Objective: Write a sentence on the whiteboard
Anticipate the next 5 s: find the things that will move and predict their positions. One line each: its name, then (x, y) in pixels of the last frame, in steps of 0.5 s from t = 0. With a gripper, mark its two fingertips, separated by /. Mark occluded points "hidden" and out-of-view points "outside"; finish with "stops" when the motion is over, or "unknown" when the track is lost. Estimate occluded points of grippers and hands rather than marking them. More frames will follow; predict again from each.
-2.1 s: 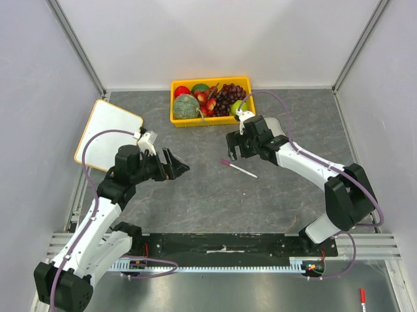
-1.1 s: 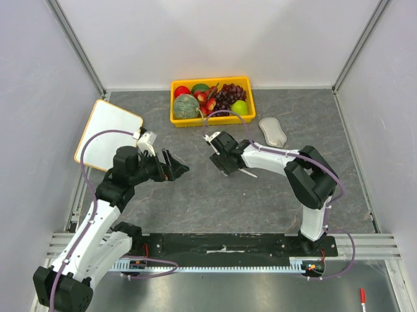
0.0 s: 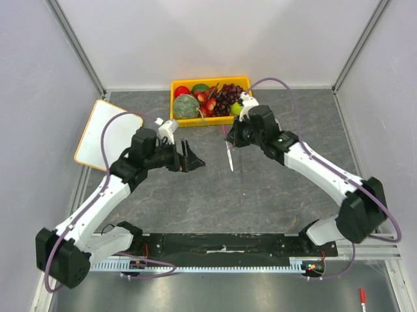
white marker with magenta cap: (228, 148) (229, 140) (229, 135) (222, 135) (217, 136) (219, 139) (219, 142) (231, 138) (237, 145) (238, 149) (238, 153)
robot's left gripper: (191, 162)/(204, 163) (224, 159)/(235, 163) (230, 161)/(230, 161) (218, 158)/(218, 158) (214, 166)/(214, 166) (215, 168)/(215, 168) (208, 166)/(217, 174) (175, 160)/(194, 159) (150, 170)/(167, 160) (141, 169)/(154, 159) (135, 167)/(145, 160)
robot's right gripper: (227, 137)/(227, 137) (230, 132)/(230, 132) (231, 127)/(232, 127) (228, 125)/(242, 124) (217, 143)/(219, 135) (214, 147)/(215, 143) (215, 147)/(215, 147) (230, 139)/(230, 139) (235, 146)/(235, 146) (236, 149)/(236, 149) (236, 155)/(236, 155)

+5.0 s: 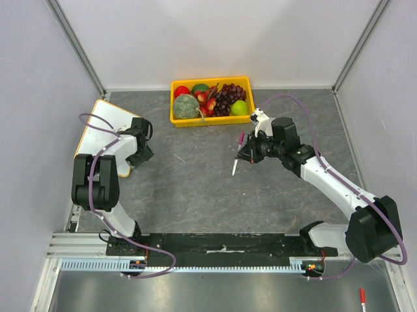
white marker with magenta cap: (238, 153) (238, 155) (238, 156) (237, 157) (237, 157) (238, 157) (238, 157) (238, 157) (238, 157) (243, 153) (255, 142)
yellow-framed whiteboard: (109, 138) (108, 136) (110, 135) (119, 141) (123, 146) (123, 146) (123, 146) (126, 143) (139, 143) (173, 145) (202, 151)
robot's left gripper: (135, 167)/(145, 160) (135, 163)/(140, 160) (134, 162)/(134, 162) (139, 174)/(139, 174) (155, 184)/(155, 184) (147, 186)/(159, 180) (139, 180)/(148, 174) (138, 175)/(138, 175) (144, 176)/(144, 176) (172, 179)/(172, 179) (199, 185)/(199, 185)
robot's right gripper: (236, 156)/(236, 156) (236, 157)/(236, 157) (236, 158)/(236, 158) (236, 159)/(236, 159) (235, 159)/(235, 159) (236, 159)/(236, 159) (236, 159)/(236, 159) (236, 159)/(236, 159) (236, 159)/(236, 159) (239, 155)/(239, 155) (255, 142)/(255, 142)

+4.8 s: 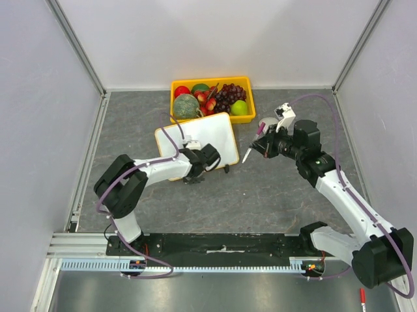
white marker with magenta cap: (253, 143) (259, 141) (259, 142) (260, 142) (260, 143) (259, 145) (259, 147) (259, 150) (260, 155) (258, 157) (251, 159)
yellow-framed whiteboard: (197, 147) (215, 160) (222, 172) (224, 180) stops
robot's left gripper: (191, 181)/(191, 181) (203, 194)/(204, 194) (207, 206)/(208, 206) (209, 214)/(210, 215) (203, 217)/(218, 219) (211, 201)/(228, 204) (200, 146)/(216, 145) (170, 162)/(183, 159) (172, 169)/(183, 169) (167, 173)/(181, 172) (168, 172)/(182, 171)
robot's right gripper: (251, 144)/(251, 144) (257, 143)/(257, 143) (258, 143)/(258, 143) (258, 143)/(258, 143) (258, 144)/(258, 144) (257, 147)/(257, 147) (257, 148)/(257, 148) (256, 152)/(256, 152) (257, 157)/(257, 157) (255, 159)/(255, 159) (248, 159)/(248, 159)

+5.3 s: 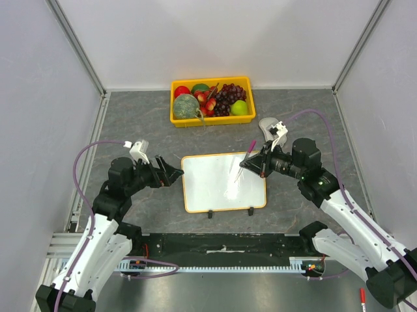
white marker with magenta cap: (244, 161) (245, 162) (245, 163) (245, 164) (239, 163) (229, 165) (226, 166) (226, 165) (226, 161) (225, 160) (226, 166)
robot's left gripper: (168, 172)/(182, 171) (167, 172)/(182, 172) (167, 173)/(182, 172) (173, 179)/(186, 177) (182, 178)/(193, 180) (184, 179)/(194, 182) (172, 162)/(185, 165) (213, 175)/(220, 188) (221, 182)/(221, 182) (217, 178)/(217, 178) (216, 190)/(216, 190)
robot's right gripper: (242, 162)/(242, 162) (242, 163)/(242, 163) (243, 164)/(243, 164) (243, 165)/(243, 165) (236, 164)/(236, 164) (225, 166)/(225, 166) (223, 166)/(223, 166) (223, 165)/(223, 165) (224, 165)/(224, 165) (219, 178)/(228, 165) (225, 177)/(226, 165)

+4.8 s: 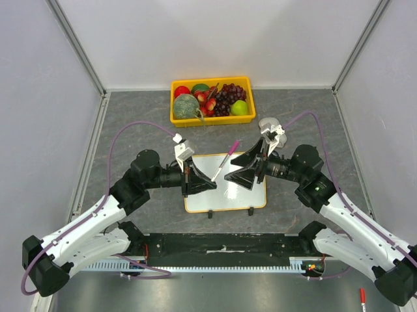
white marker with magenta cap: (225, 162) (227, 171) (227, 173) (228, 172) (228, 173) (231, 170) (237, 163) (235, 163) (229, 163) (224, 162) (219, 160)
robot's left gripper: (216, 185)/(216, 185) (216, 194)/(216, 194) (216, 195)/(216, 195) (217, 196)/(217, 196) (216, 193)/(216, 195) (195, 166)/(207, 175) (176, 171)/(188, 171) (186, 174)/(195, 177) (187, 175)/(195, 178) (190, 179)/(194, 182) (194, 183)/(194, 183)
robot's right gripper: (225, 176)/(231, 162) (223, 177)/(223, 170) (222, 179)/(221, 174) (222, 179)/(222, 178) (222, 178)/(222, 178) (228, 172)/(228, 172) (233, 165)/(233, 165) (232, 165)/(232, 165) (225, 167)/(225, 167) (216, 161)/(216, 161) (213, 160)/(213, 160)

